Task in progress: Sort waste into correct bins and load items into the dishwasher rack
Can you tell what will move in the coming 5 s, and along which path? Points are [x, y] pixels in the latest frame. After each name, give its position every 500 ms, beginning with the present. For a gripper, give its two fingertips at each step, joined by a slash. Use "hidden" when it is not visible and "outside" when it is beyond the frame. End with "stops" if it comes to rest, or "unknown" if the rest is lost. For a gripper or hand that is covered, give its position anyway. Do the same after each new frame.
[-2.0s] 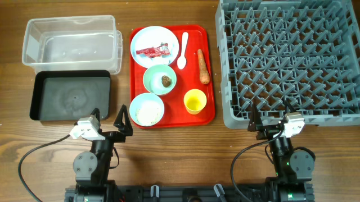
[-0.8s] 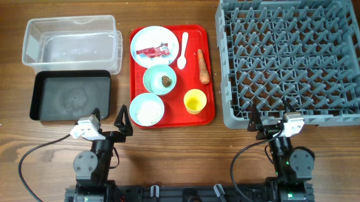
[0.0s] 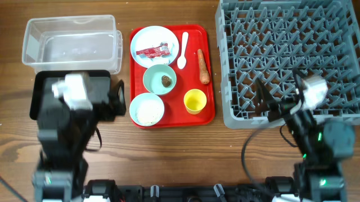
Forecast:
light blue bowl: [147, 109] [147, 109] [147, 109] [145, 111] [122, 105] [84, 92] [71, 87] [57, 83] [111, 97] [155, 108] [155, 108]
white rice: [148, 113] [148, 113] [148, 113] [146, 115] [121, 109] [82, 99] [71, 102] [59, 105] stops
robot's left gripper: [89, 83]/[122, 83] [141, 73]/[166, 72] [152, 105]/[168, 104] [161, 114]/[164, 113] [154, 94]/[154, 94] [79, 74]/[79, 74] [53, 76]/[53, 76] [48, 73]/[48, 73] [147, 82]/[147, 82] [163, 111]/[174, 114] [170, 68]/[189, 74]
robot's right gripper: [257, 79]/[291, 69] [236, 62]/[261, 60] [238, 67]/[263, 66] [239, 67]/[264, 68] [239, 67]/[264, 67] [239, 67]/[264, 67] [239, 67]/[264, 68] [239, 67]/[264, 68] [241, 69]/[266, 70] [241, 70]/[267, 72] [241, 71]/[267, 73]

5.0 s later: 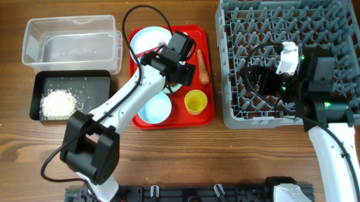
mint green bowl: [166, 77] [165, 78] hidden [93, 85] [77, 88] [81, 82] [132, 62] hidden [147, 81] stops
brown food lump: [173, 82] hidden hidden [91, 85] hidden [73, 111] hidden [73, 111] stops
red wrapper: [153, 52] [152, 50] [152, 48] [152, 48] [152, 48] [152, 48] [152, 48] [150, 49] hidden [151, 53] [136, 43]
robot's left gripper: [170, 68]/[189, 74] [182, 80]/[183, 81] [182, 81]/[182, 81] [109, 68]/[109, 68] [73, 80]/[73, 80] [72, 76]/[72, 76] [155, 65]/[155, 65] [158, 84]/[166, 85] [151, 27]/[181, 29] [143, 42]/[166, 49] [155, 41]/[155, 41]

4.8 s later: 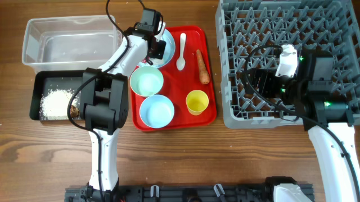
red wrapper: [150, 55] [115, 26] [94, 38] [72, 51] stops
crumpled white tissue: hidden [148, 43] [147, 50] [146, 56] [145, 56] [105, 52] [95, 51] stops
robot's left gripper: [155, 50]/[155, 50] outside [85, 19]/[112, 15] [147, 31]/[163, 32] [154, 41]/[154, 41] [78, 49]/[102, 41] [76, 26]/[93, 22] [134, 42]/[159, 42] [157, 61]/[161, 62] [106, 17]/[107, 17] [85, 34]/[96, 31]

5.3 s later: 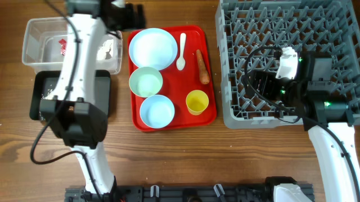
carrot: [203, 67] [203, 67] [203, 67] [186, 59] [140, 35] [73, 91] [74, 96] hidden [75, 97] stops
yellow cup: [197, 102] [197, 102] [197, 102] [197, 102] [197, 102] [197, 102] [197, 102] [197, 102] [197, 102] [195, 95] [184, 62]
robot's left gripper: [118, 25]/[145, 22] [171, 43]/[197, 47] [194, 67]/[211, 67] [197, 69]/[202, 68] [156, 33]/[159, 31] [63, 94]/[65, 91] [75, 105]/[77, 94] [114, 85]/[127, 74] [175, 88]/[190, 86] [187, 97]/[187, 97] [176, 61]/[176, 61]
robot's right gripper: [243, 78]/[269, 81] [243, 79]/[269, 82] [245, 82]/[272, 86] [246, 85]/[274, 88] [246, 85]/[274, 89] [246, 85]/[274, 89] [246, 86]/[274, 90] [247, 82]/[274, 86] [247, 82]/[274, 86] [247, 82]/[274, 86] [221, 64]/[234, 54]

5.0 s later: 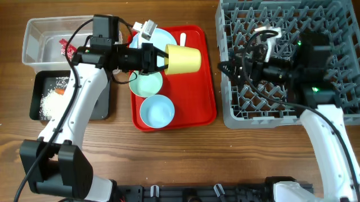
light blue bowl: [157, 111] [157, 111] [157, 111] [157, 111] [157, 111] [157, 111] [157, 111] [164, 110] [168, 109] stops
mint green bowl: [146, 81] [146, 81] [146, 81] [146, 81] [146, 81] [146, 81] [146, 81] [153, 76] [188, 52] [239, 20] [257, 11]
yellow cup: [183, 59] [193, 67] [221, 60] [264, 79] [273, 100] [263, 108] stops
robot's left gripper: [178, 62]/[178, 62] [190, 69]/[190, 69] [179, 64]/[181, 62] [146, 70]/[156, 65] [139, 77]/[152, 73] [139, 77]/[152, 74] [91, 73]/[107, 62] [84, 77]/[108, 61] [84, 77]/[108, 61] [82, 71]/[107, 55] [82, 71]/[107, 55]
robot's right gripper: [218, 65]/[229, 54] [203, 77]/[204, 65] [225, 67]/[225, 56] [283, 76]/[301, 82] [262, 94]/[281, 98] [258, 81]/[281, 86] [160, 67]/[173, 65] [165, 82]/[165, 82] [222, 37]/[222, 37] [297, 18]/[297, 18] [268, 9]/[268, 9]

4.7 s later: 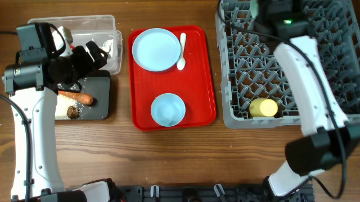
light blue bowl: [168, 109] [168, 109] [168, 109] [168, 109] [168, 109] [168, 109] [177, 100] [223, 73] [272, 57] [259, 66] [247, 75]
mint green bowl: [260, 7] [255, 14] [244, 31] hidden hidden [236, 42] stops
robot's right gripper: [290, 2]/[290, 2] [267, 8]/[267, 8] [237, 25]/[248, 12] [224, 19]/outside [174, 94]/[190, 80] [180, 115]/[192, 107] [188, 102]/[189, 102] [258, 62]/[259, 62] [277, 55]/[277, 55] [263, 60]/[264, 59] [236, 77]/[249, 61]

